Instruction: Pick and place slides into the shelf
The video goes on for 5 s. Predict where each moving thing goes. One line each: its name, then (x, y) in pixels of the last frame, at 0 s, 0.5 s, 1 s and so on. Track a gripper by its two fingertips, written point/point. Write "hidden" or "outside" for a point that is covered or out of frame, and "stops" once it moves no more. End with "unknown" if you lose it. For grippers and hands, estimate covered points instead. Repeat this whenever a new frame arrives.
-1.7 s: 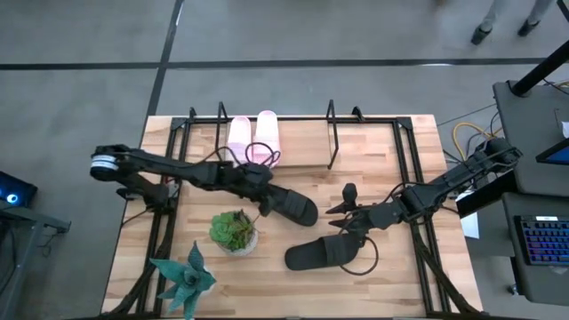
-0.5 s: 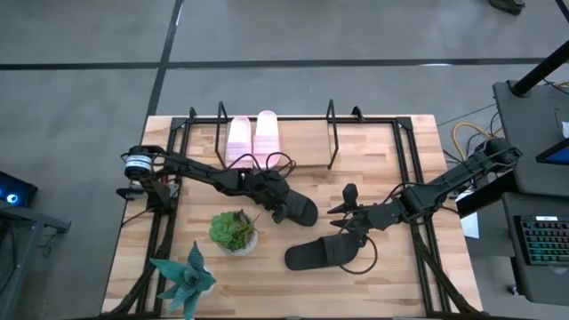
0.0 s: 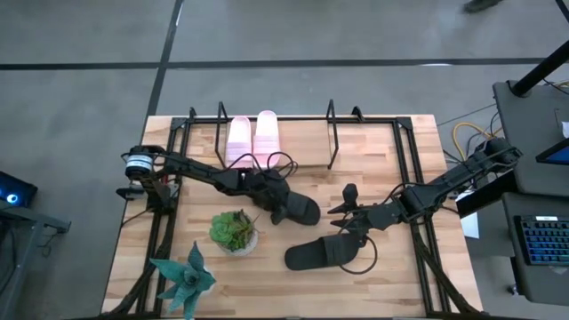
black slide sandal: (288, 204) (290, 197) (293, 190) (291, 176) (291, 166) (291, 160) (289, 148) (289, 141) (289, 139) stops
robot's left gripper: (290, 210)/(292, 214) (291, 213)/(291, 213) (293, 203)/(293, 203) (290, 186)/(290, 186) (291, 181)/(291, 181) (292, 178)/(292, 178) (291, 161)/(291, 161) (292, 158)/(292, 158) (297, 160)/(297, 160) (296, 155)/(296, 155) (296, 154)/(296, 154)
robot's right gripper: (330, 222)/(327, 214) (330, 222)/(328, 214) (330, 201)/(331, 194) (338, 179)/(341, 174) (337, 178)/(340, 173) (339, 175)/(343, 168) (332, 181)/(337, 166) (317, 173)/(321, 159) (302, 161)/(306, 148) (306, 158)/(310, 145) (311, 153)/(315, 140)

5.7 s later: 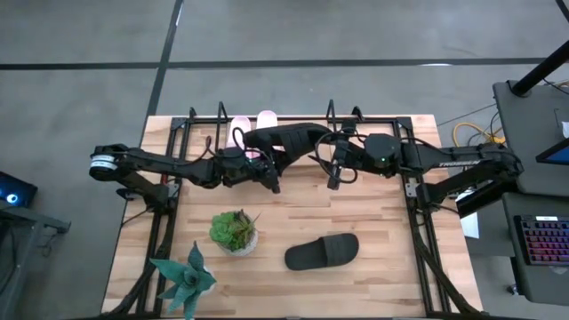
black slide sandal: (289, 138) (289, 138) (288, 142) (290, 142) (302, 130) (315, 122) (325, 113) (330, 106) (331, 108) (324, 112) (319, 112)
robot's left gripper: (298, 156)/(298, 156) (298, 155)/(298, 155) (298, 157)/(298, 157) (298, 156)/(298, 160) (282, 137)/(284, 148) (284, 147)/(284, 156) (282, 140)/(280, 146) (286, 128)/(281, 127) (287, 120)/(282, 117) (288, 119)/(285, 115) (292, 121)/(291, 121)
robot's right gripper: (308, 154)/(312, 141) (306, 158)/(309, 145) (303, 155)/(304, 152) (305, 153)/(305, 153) (316, 136)/(316, 136) (334, 121)/(334, 121) (342, 117)/(342, 117) (348, 111)/(348, 111) (349, 119)/(349, 119) (346, 119)/(346, 119) (337, 116)/(337, 116)

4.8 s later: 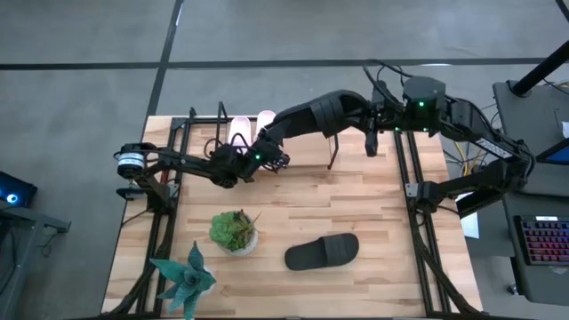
black slide sandal: (320, 115) (313, 105) (300, 94) (293, 90) (295, 89) (298, 87) (300, 86) (302, 87) (307, 91) stops
robot's left gripper: (289, 119)/(287, 117) (288, 118)/(288, 119) (273, 110)/(273, 111) (273, 109)/(273, 110) (279, 105)/(278, 106) (280, 102)/(279, 103) (280, 101)/(279, 102) (282, 102)/(281, 103) (290, 104)/(289, 105) stops
robot's right gripper: (340, 118)/(340, 118) (333, 114)/(333, 114) (334, 100)/(337, 91) (319, 97)/(325, 85) (301, 97)/(305, 85) (304, 86)/(309, 75) (308, 82)/(315, 72) (311, 86)/(318, 76) (313, 87)/(320, 77) (321, 80)/(327, 70) (326, 78)/(326, 78)

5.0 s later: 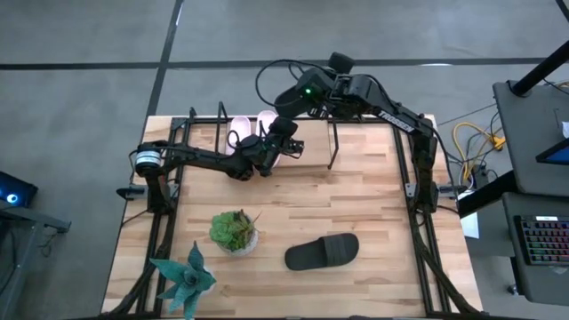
black slide sandal: (309, 92) (311, 92) (310, 93) (309, 94) (302, 101) (298, 121) (295, 131) (293, 139) stops
robot's left gripper: (291, 106)/(291, 107) (291, 104)/(291, 108) (290, 118)/(293, 126) (286, 152)/(287, 166) (244, 140)/(246, 155) (223, 138)/(227, 153) stops
robot's right gripper: (326, 78)/(326, 78) (325, 73)/(325, 73) (328, 69)/(328, 69) (319, 75)/(319, 75) (300, 80)/(300, 80) (291, 104)/(291, 104) (288, 120)/(288, 120) (286, 124)/(286, 124) (286, 126)/(286, 126) (285, 127)/(284, 126) (286, 131)/(285, 125)

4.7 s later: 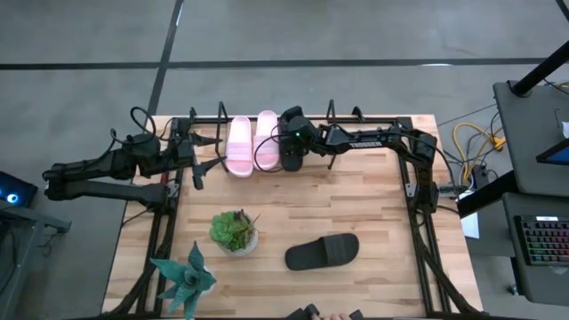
robot's left gripper: (222, 141)/(225, 155) (222, 141)/(226, 155) (230, 141)/(233, 156) (232, 142)/(236, 156) (233, 142)/(236, 156) (233, 143)/(236, 157) (233, 146)/(236, 160) (232, 147)/(235, 161) (230, 142)/(234, 155) (230, 142)/(234, 156) (235, 145)/(239, 158)
robot's right gripper: (285, 128)/(284, 126) (287, 132)/(286, 124) (289, 133)/(289, 123) (290, 131)/(290, 120) (288, 130)/(289, 119) (293, 136)/(295, 124) (311, 167)/(311, 155) (315, 189)/(318, 176) (316, 208)/(324, 198) (311, 221)/(321, 215) (304, 240)/(314, 234)

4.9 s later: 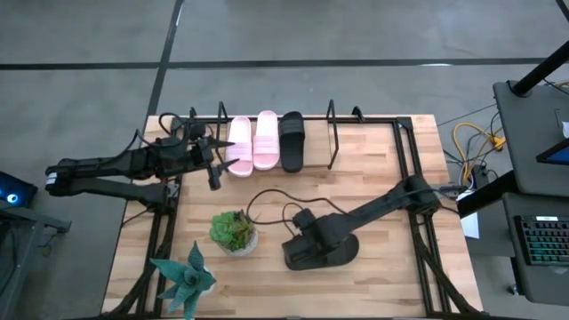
black slide sandal: (322, 252) (322, 252) (322, 252) (322, 252) (322, 252) (324, 254) (325, 261) (308, 249) (293, 207) (301, 155) (291, 149)
robot's left gripper: (234, 144)/(238, 157) (238, 147)/(242, 160) (238, 147)/(242, 160) (239, 148)/(243, 161) (244, 151)/(247, 164) (247, 153)/(250, 166) (246, 152)/(249, 165) (243, 149)/(246, 162) (232, 149)/(234, 164) (225, 148)/(227, 162) (226, 147)/(228, 161)
robot's right gripper: (302, 239)/(313, 232) (305, 251)/(316, 244) (310, 255)/(318, 248) (314, 255)/(320, 247) (326, 256)/(333, 250) (338, 257)/(345, 251) (341, 258)/(345, 254) (318, 233)/(318, 233) (295, 190)/(295, 190) (304, 136)/(304, 136) (312, 123)/(312, 122)

